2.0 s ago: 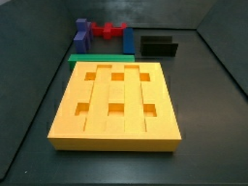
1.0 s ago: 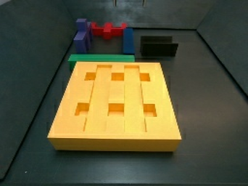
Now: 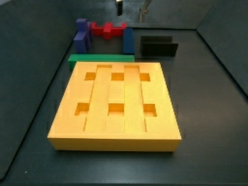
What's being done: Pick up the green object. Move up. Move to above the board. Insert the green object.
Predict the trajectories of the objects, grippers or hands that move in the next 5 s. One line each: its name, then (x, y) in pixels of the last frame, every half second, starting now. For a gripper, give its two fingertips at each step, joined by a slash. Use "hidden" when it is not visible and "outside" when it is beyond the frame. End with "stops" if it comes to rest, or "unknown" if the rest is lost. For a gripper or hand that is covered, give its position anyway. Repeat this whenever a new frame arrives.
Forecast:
robot gripper: (119, 16)/(141, 23) (123, 15)/(137, 24) (126, 15)/(133, 26) (124, 20)/(127, 32) (117, 30)/(116, 43) (109, 40)/(106, 54) (105, 46)/(101, 60) (104, 50)/(100, 64) (102, 53)/(99, 67) (100, 57)/(99, 65) (100, 57)/(99, 63)

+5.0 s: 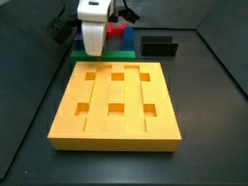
green rectangular bar: (103, 59) (104, 59) (102, 44) (99, 25) (97, 9) hidden hidden hidden hidden hidden (112, 1)
robot gripper: (100, 57)/(99, 63) (101, 58)/(99, 64) (99, 43)/(97, 49) (96, 25)/(94, 31) (94, 10)/(92, 16) outside outside outside outside outside outside

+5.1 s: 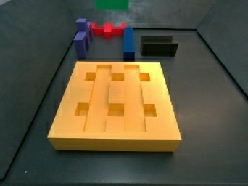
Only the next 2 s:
green rectangular bar: (112, 1) (109, 22) (101, 50) (98, 70) (99, 81)
robot gripper: outside (97, 23)/(126, 23) (90, 52)/(115, 54) (88, 71)/(110, 72) (91, 81)/(112, 82)

